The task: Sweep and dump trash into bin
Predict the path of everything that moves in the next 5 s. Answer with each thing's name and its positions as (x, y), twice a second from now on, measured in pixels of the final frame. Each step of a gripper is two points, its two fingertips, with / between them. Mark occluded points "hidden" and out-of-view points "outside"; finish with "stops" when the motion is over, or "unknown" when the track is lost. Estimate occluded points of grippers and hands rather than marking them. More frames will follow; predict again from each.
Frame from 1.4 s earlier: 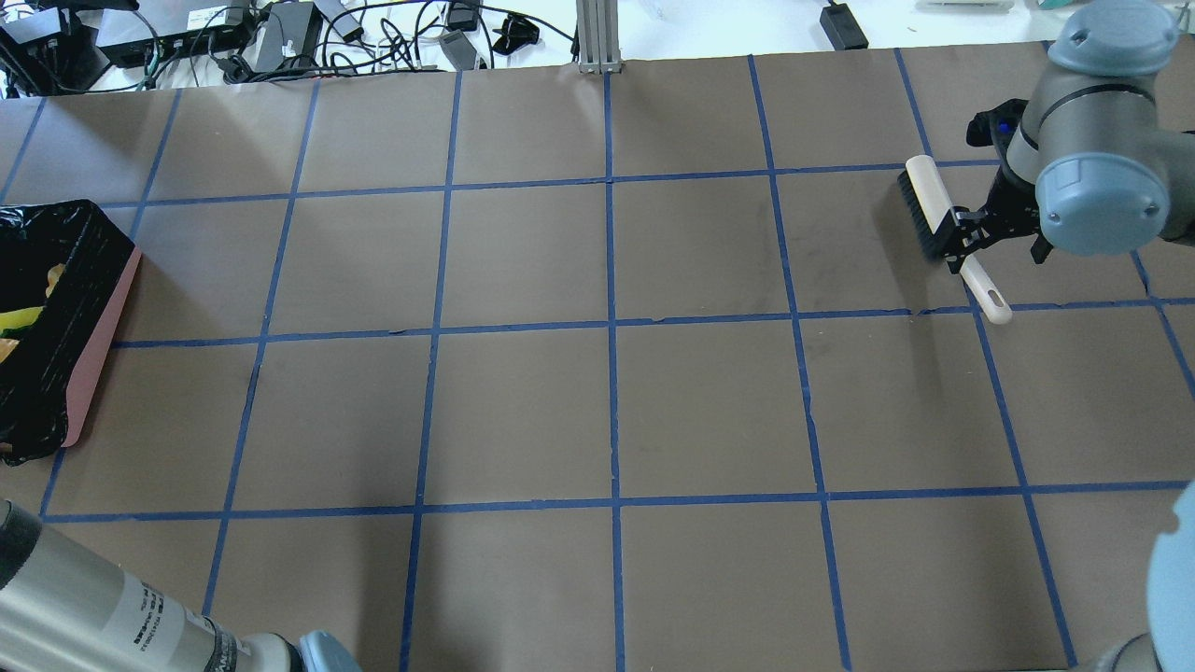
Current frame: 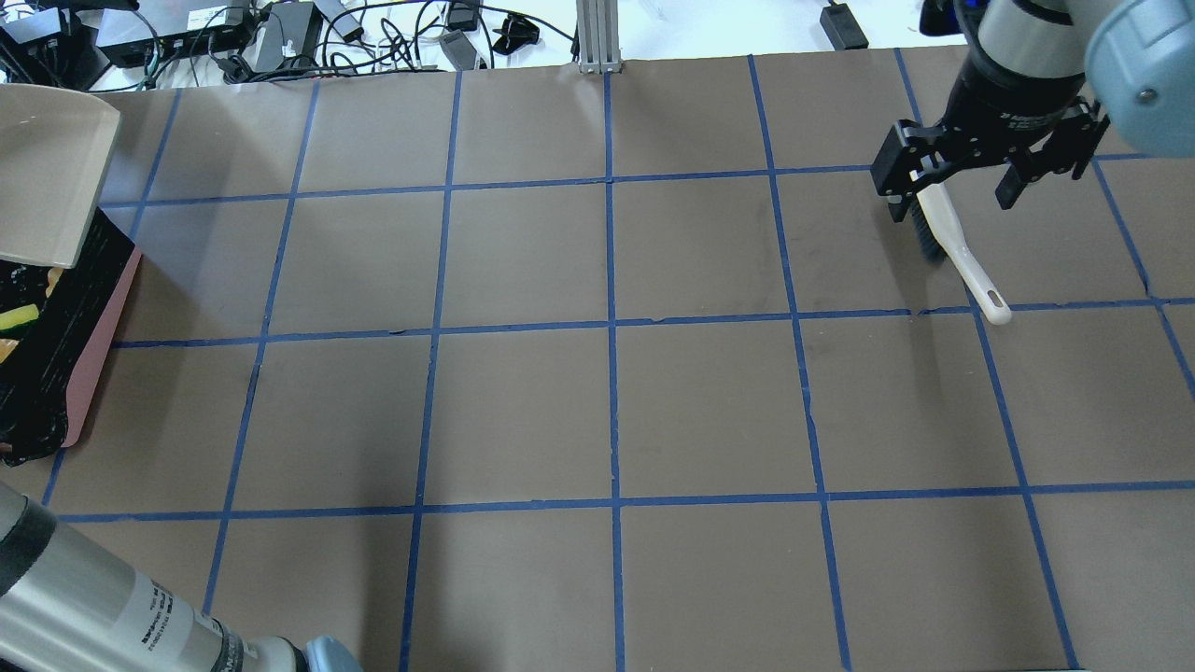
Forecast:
beige dustpan: (9, 170) (97, 152) (206, 180) (283, 200) (326, 210) (348, 218) (362, 227) (372, 235) stops
robot's left gripper: outside outside (72, 156)/(84, 137) (167, 200)/(176, 182) (205, 202)/(210, 183) (235, 224)/(240, 204) (252, 229)/(256, 209) (263, 234)/(268, 214) (266, 240)/(271, 220) (262, 242)/(269, 214) (243, 235)/(254, 189)
robot's right gripper: (895, 216)/(994, 204) (849, 234)/(946, 219) (832, 234)/(927, 222) (831, 232)/(926, 224) (829, 231)/(925, 224) (829, 229)/(925, 223) (820, 226)/(917, 226) (820, 225)/(917, 224) (813, 228)/(910, 227) stops

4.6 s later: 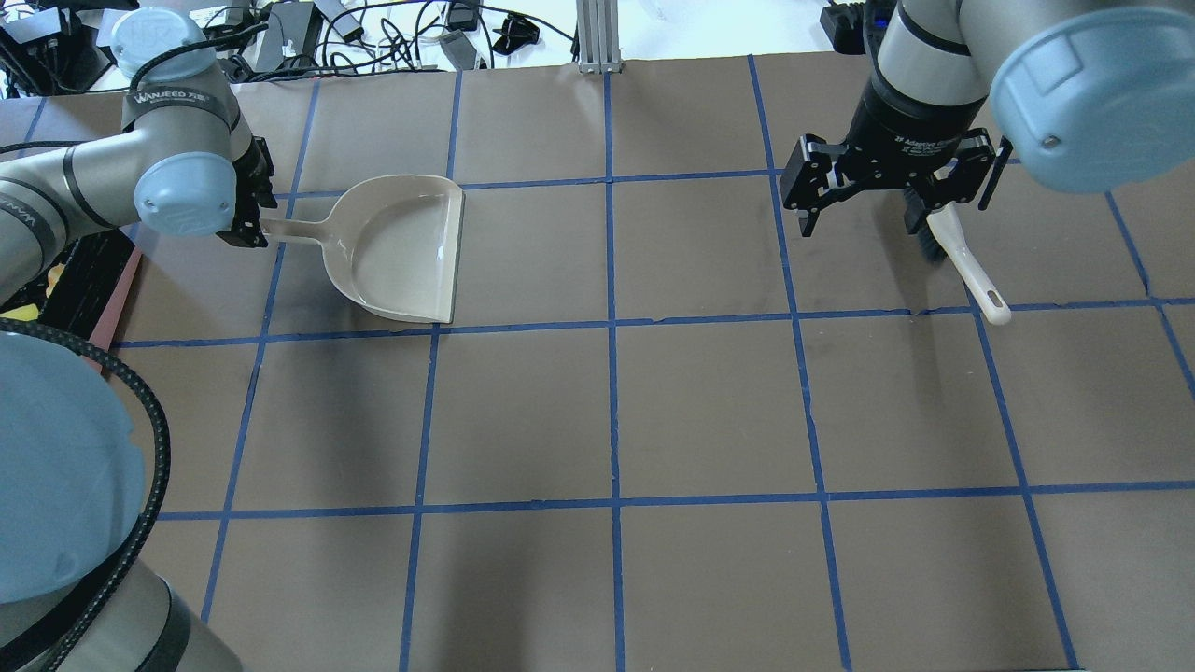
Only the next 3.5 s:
robot's left gripper: (261, 244)/(269, 212) (237, 231)/(248, 180) (189, 185)/(200, 124) (119, 165)/(161, 108) (126, 181)/(194, 136) (177, 179)/(251, 140) (213, 158)/(301, 135) (235, 169)/(332, 164)

